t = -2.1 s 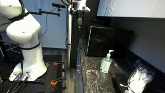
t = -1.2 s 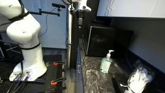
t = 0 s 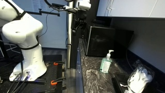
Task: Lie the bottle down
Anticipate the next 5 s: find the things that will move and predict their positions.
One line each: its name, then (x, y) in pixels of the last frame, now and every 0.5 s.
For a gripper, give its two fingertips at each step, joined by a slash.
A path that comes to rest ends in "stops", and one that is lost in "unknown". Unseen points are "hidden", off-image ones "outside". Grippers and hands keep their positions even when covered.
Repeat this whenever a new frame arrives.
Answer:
gripper: (76, 36)/(82, 35) (76, 36)/(82, 35) (79, 37)/(86, 35) (85, 41)/(94, 39) (96, 43)/(103, 41) (103, 47)/(106, 44) (104, 52)/(105, 50) (105, 55)/(105, 52) (109, 57)/(109, 54) (109, 58)/(109, 56) (111, 55)/(112, 54)

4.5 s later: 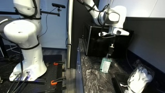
green pump bottle: (106, 64) (106, 63) (106, 63) (106, 62) (106, 63) (105, 63) (106, 64) (106, 64) (103, 64) (101, 67) (99, 71)
gripper: (109, 58)/(109, 56) (111, 55)/(111, 54) (109, 57)/(111, 55) (105, 59)/(107, 57) (103, 61)/(106, 59) (103, 61)/(106, 59) (104, 64)/(107, 62) (106, 69)/(109, 66) (106, 69)/(109, 66) (105, 73)/(108, 71) (102, 82)/(105, 79)

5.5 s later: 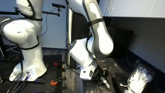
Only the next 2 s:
green pump bottle: (97, 74) (95, 74) (92, 74) stops
gripper: (103, 83)/(106, 81) (95, 81)/(102, 76) (89, 76)/(99, 71) (83, 70)/(94, 66) (75, 72)/(86, 68)

